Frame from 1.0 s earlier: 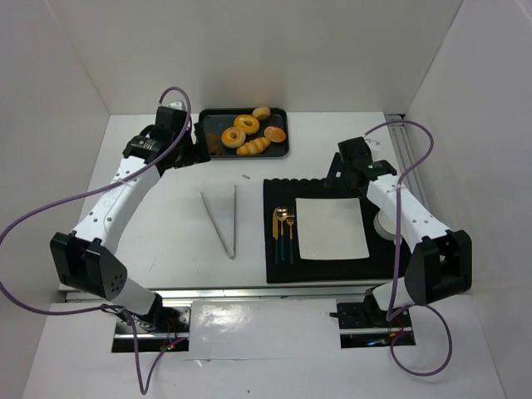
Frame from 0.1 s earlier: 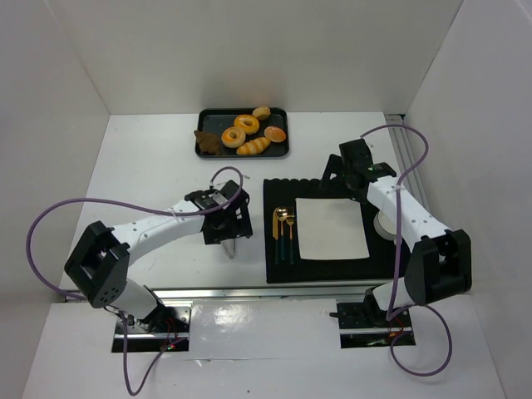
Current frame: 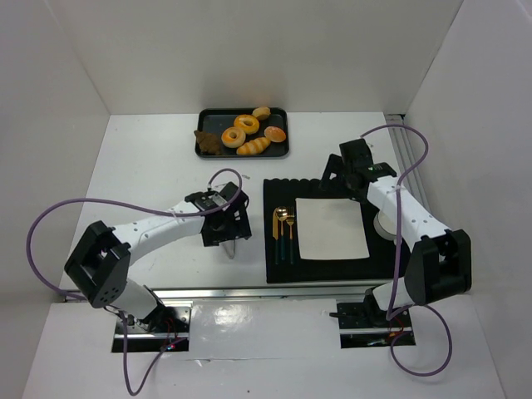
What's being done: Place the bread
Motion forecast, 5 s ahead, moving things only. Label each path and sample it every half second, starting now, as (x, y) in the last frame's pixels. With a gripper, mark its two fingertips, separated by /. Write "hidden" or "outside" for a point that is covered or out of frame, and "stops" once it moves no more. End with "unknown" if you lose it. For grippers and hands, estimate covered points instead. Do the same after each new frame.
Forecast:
metal tongs: (224, 220) (223, 221) (223, 214) (197, 181) (191, 140) (199, 145) (203, 148) (204, 147) (221, 151) (300, 200) (301, 204)
dark brown croissant: (209, 142) (209, 142) (209, 142) (209, 142) (209, 142) (209, 142) (209, 142) (209, 141) (231, 141) (328, 189) (338, 212)
robot's left gripper: (219, 243)/(245, 237) (212, 240)/(236, 231) (221, 226)/(234, 222) (193, 186)/(198, 184) (188, 156)/(201, 152) (187, 158)/(203, 151) (192, 156)/(207, 149) (196, 157)/(207, 152) (202, 144)/(213, 140) (286, 203)/(296, 207) (293, 223)/(308, 230)
robot's right gripper: (324, 187)/(350, 197) (323, 187)/(349, 197) (324, 188)/(350, 198) (323, 187)/(349, 196) (321, 186)/(347, 195) (320, 187)/(346, 195) (321, 186)/(346, 194) (321, 188)/(347, 196) (323, 185)/(349, 193) (353, 151)/(381, 166) (364, 153)/(391, 171)

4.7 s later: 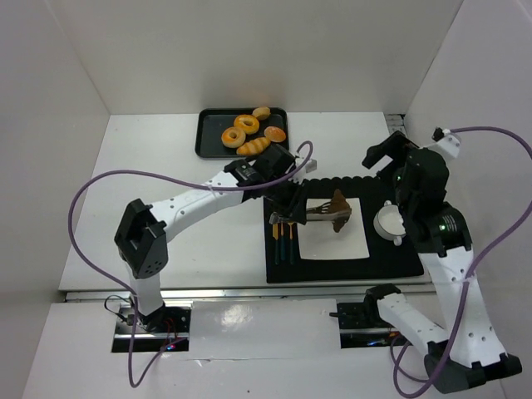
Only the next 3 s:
metal tongs: (311, 214) (294, 197) (278, 180) (294, 158) (312, 157) stops
dark brown croissant: (338, 209) (337, 214) (336, 219) stops
robot's left gripper: (296, 217)/(305, 222) (293, 220)/(307, 227) (260, 183)/(276, 189) (289, 150)/(304, 152) (294, 153)/(317, 155) (284, 121)/(309, 122) (208, 144)/(234, 141)
robot's right gripper: (370, 148)/(396, 167) (362, 154)/(389, 173) (359, 154)/(385, 171) (360, 153)/(386, 171) (360, 156)/(387, 174) (350, 160)/(377, 176) (342, 175)/(367, 189)

